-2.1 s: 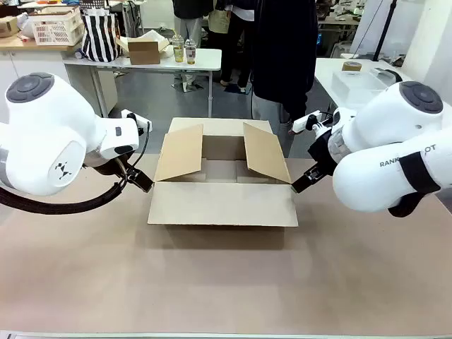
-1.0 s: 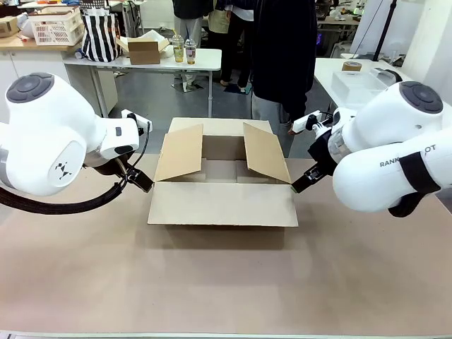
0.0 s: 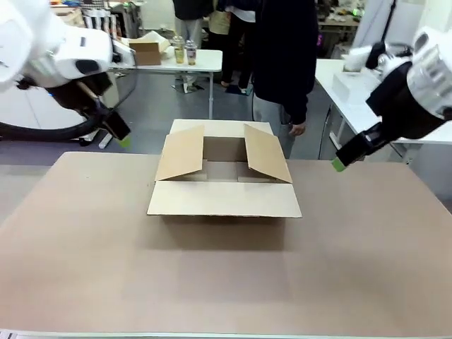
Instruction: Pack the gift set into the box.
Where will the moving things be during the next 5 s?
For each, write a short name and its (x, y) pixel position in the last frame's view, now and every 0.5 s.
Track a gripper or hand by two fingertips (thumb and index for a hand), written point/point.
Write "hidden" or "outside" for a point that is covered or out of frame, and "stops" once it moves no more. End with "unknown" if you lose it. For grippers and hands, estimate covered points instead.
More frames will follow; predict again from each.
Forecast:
hand on the left: (300, 132)/(291, 135) (300, 131)/(291, 133) (298, 130)/(289, 133) (309, 124)/(301, 127) (378, 104)/(377, 112) (409, 92)/(410, 99) (406, 54)/(404, 60) (376, 68)/(372, 75) (371, 82)/(367, 88) outside outside
robot's left gripper: (124, 144)/(98, 125) (85, 148)/(53, 122) (87, 139)/(54, 113) (102, 134)/(72, 112) (74, 98)/(60, 100) (85, 96)/(86, 118) (70, 97)/(69, 115) (145, 111)/(127, 125) (212, 158)/(182, 156) (215, 154)/(184, 153) (225, 162)/(193, 155)
robot's right gripper: (369, 149)/(335, 165) (374, 129)/(350, 121) (390, 115)/(374, 92) (388, 118)/(370, 97) stops

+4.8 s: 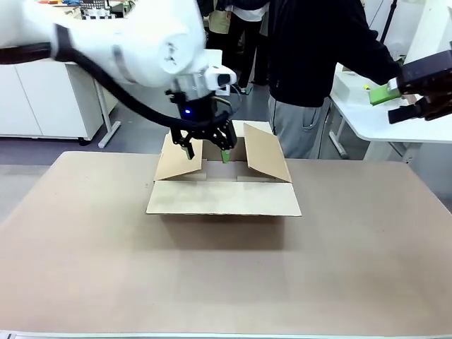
hand on the left: outside outside (406, 42)/(412, 46) (378, 71)/(373, 78) (379, 68)/(377, 71) (379, 65)/(381, 64) (379, 61)/(383, 58) (373, 57)/(374, 59) (368, 56)/(366, 62) (367, 65)/(364, 72) (366, 74)/(362, 82)
hand on the right: outside outside outside outside outside outside (377, 53)/(384, 57) (371, 46)/(377, 50) (366, 41)/(371, 45) outside outside
robot's left gripper: (226, 161)/(194, 158) (218, 156)/(187, 146) (205, 159)/(175, 148) (195, 150)/(164, 138) (181, 131)/(148, 121) (162, 134)/(128, 130) (148, 134)/(114, 139) (137, 134)/(106, 145) stops
robot's right gripper: (388, 118)/(371, 97) (388, 118)/(371, 97) (388, 118)/(371, 97) (388, 118)/(371, 97) (388, 118)/(371, 97) (388, 118)/(370, 97) (388, 118)/(371, 97) (388, 118)/(371, 97) (389, 118)/(371, 98) (322, 132)/(293, 122) (289, 126)/(259, 130)

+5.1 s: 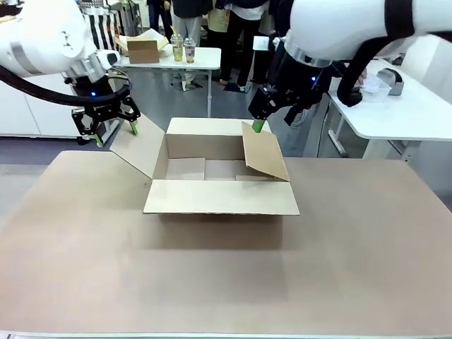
hand on the left: (366, 76)/(362, 84) (361, 85)/(364, 88) outside outside outside (362, 83)/(362, 91) (360, 87)/(356, 95) outside outside outside outside
robot's right gripper: (288, 126)/(257, 130) (285, 128)/(254, 137) (261, 132)/(231, 141) (271, 140)/(242, 149) (289, 124)/(257, 133) (312, 128)/(279, 138) (335, 129)/(299, 136) (347, 147)/(310, 150) (347, 153)/(311, 155) stops

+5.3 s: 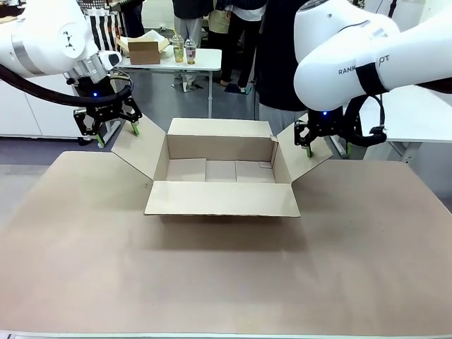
translucent plastic gift basket: hidden hidden (274, 92) (253, 89) (241, 111) (232, 140) (223, 169) stops
gray CAMPUS pouch: hidden hidden (276, 86) (254, 84) (243, 107) (237, 136) (230, 165) stops
hand on the left: outside outside (248, 85)/(244, 92) (213, 77)/(209, 86) (197, 98)/(191, 107) (187, 127)/(180, 137) (178, 155)/(168, 166) (196, 119)/(188, 126) outside outside outside
hand on the right: outside outside outside (282, 75)/(292, 80) (276, 97)/(287, 104) (270, 125)/(281, 135) (263, 153)/(275, 166) (275, 133)/(282, 134) outside outside outside

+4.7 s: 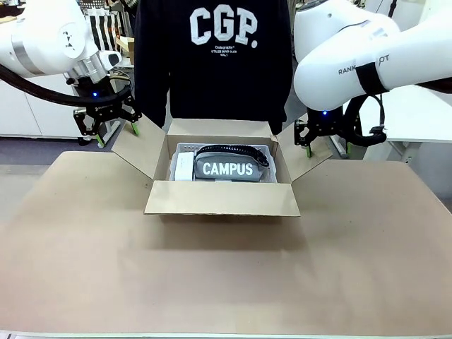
brown cardboard box: (222, 179) (222, 179) (222, 179) (222, 179) (222, 179) (222, 179) (222, 179) (222, 179) (222, 183) (222, 190) (221, 191)
hand on the left: outside outside outside outside (158, 140)/(145, 146) (172, 133)/(162, 144) (179, 133)/(161, 146) (174, 152)/(150, 169) (174, 160)/(149, 177) (180, 157)/(156, 173) (192, 148)/(172, 160)
hand on the right: outside outside outside (289, 149)/(294, 154) (286, 139)/(294, 146) (271, 135)/(277, 145) (262, 134)/(274, 148) (244, 135)/(258, 149) (239, 140)/(252, 154) (246, 148)/(255, 162) (246, 148)/(253, 160)
robot's left gripper: (137, 135)/(104, 144) (142, 109)/(112, 123) (66, 67)/(66, 110) (57, 85)/(58, 128) (56, 81)/(58, 125) stops
robot's right gripper: (347, 152)/(311, 155) (336, 139)/(299, 136) (377, 136)/(357, 109) (431, 114)/(430, 72) (425, 110)/(423, 68) stops

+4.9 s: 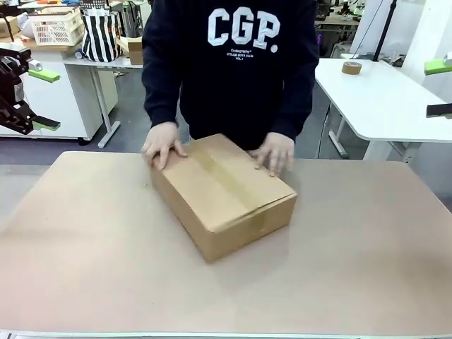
brown cardboard box: (222, 195) (221, 187) (230, 213) stops
hand on the left: (185, 155)/(162, 169) (210, 134)/(197, 143) (203, 162)/(179, 174) stops
hand on the right: (251, 155)/(257, 167) (235, 131)/(242, 141) (240, 148)/(246, 160) stops
robot's left gripper: (55, 81)/(57, 125) (55, 81)/(57, 125) (55, 81)/(57, 125) (55, 81)/(57, 125) (55, 81)/(57, 125) (59, 83)/(60, 126) (146, 137)/(141, 152) (157, 147)/(150, 157) (194, 156)/(189, 138) (197, 152)/(192, 126) (193, 195)/(196, 167)
robot's right gripper: (426, 112)/(425, 69) (426, 112)/(425, 70) (427, 112)/(425, 70) (427, 112)/(425, 70) (426, 112)/(425, 70) (424, 112)/(422, 72) (323, 146)/(318, 137) (315, 150)/(309, 146) (282, 151)/(288, 173) (280, 135)/(286, 163) (267, 155)/(272, 179)

